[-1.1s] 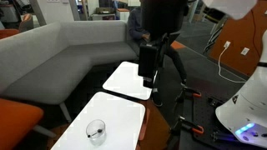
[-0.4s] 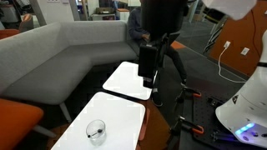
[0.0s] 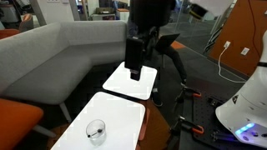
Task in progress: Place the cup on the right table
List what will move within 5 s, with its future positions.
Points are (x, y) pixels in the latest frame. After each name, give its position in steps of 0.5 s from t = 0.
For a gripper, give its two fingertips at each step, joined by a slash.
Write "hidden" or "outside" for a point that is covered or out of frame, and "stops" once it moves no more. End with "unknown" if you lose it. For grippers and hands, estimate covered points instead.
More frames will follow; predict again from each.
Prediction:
clear cup: (96, 132) (96, 132) (96, 132) (96, 132) (96, 132) (96, 133) (95, 133) (93, 122) (104, 100) (119, 91) (129, 90)
black marker: (95, 133) (95, 133) (95, 133) (95, 133) (95, 133) (95, 133) (95, 133) (94, 121) (104, 100) (119, 91) (129, 88)
gripper: (145, 60)/(135, 78) (120, 74)/(107, 88) (115, 95)/(103, 109) (112, 109)/(101, 124) (109, 114)/(97, 128) (106, 121)/(99, 129) (102, 124)/(102, 124) (100, 114)/(100, 115) (111, 95)/(110, 95) (127, 89)/(127, 89) (137, 89)/(136, 89)

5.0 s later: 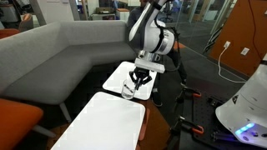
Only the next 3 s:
clear cup: (129, 90) (133, 91) (133, 85) (135, 73) (137, 73) stops
black marker: (129, 88) (133, 90) (133, 85) (134, 72) (136, 73) stops
gripper: (137, 89)/(136, 89) (141, 90)/(140, 90) (141, 87)/(140, 86) (139, 72)/(138, 71) (143, 75)/(142, 74) (141, 76)/(141, 76) (144, 76)/(141, 73)

